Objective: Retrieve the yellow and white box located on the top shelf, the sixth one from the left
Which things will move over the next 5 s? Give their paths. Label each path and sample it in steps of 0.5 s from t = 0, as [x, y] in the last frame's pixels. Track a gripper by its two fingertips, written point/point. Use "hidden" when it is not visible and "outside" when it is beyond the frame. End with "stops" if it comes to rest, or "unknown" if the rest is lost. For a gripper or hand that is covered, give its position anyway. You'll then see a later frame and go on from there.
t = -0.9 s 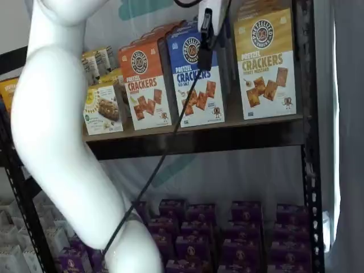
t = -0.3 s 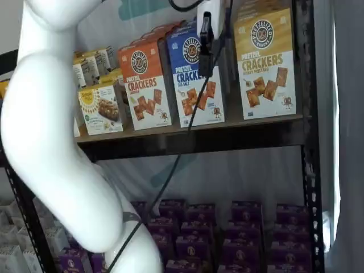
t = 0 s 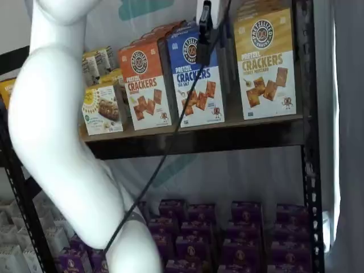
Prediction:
white gripper with black fingers: [202, 64]/[206, 61] [202, 46]/[207, 43] [216, 35]/[220, 33] [226, 37]/[229, 35] [235, 39]/[238, 37] [241, 37]/[245, 38] [244, 36]/[250, 39] [244, 35]/[250, 39] [245, 38]/[250, 40] [244, 40]/[250, 42] [244, 42]/[250, 44]

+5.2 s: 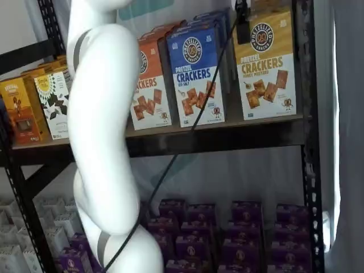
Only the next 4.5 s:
yellow and white pretzel cracker box: [266, 66] [266, 66] [266, 66] [265, 66] [265, 66] [264, 65] [263, 62] [259, 64] [249, 75] [241, 84]
white gripper with black fingers: [243, 43]/[250, 45] [244, 44]/[250, 46] [245, 44]/[250, 46] [245, 43]/[250, 45] [245, 42]/[250, 42] [244, 39]/[249, 39] [244, 37]/[248, 37] [239, 39]/[243, 39] [227, 47]/[232, 47] [217, 54]/[223, 53]

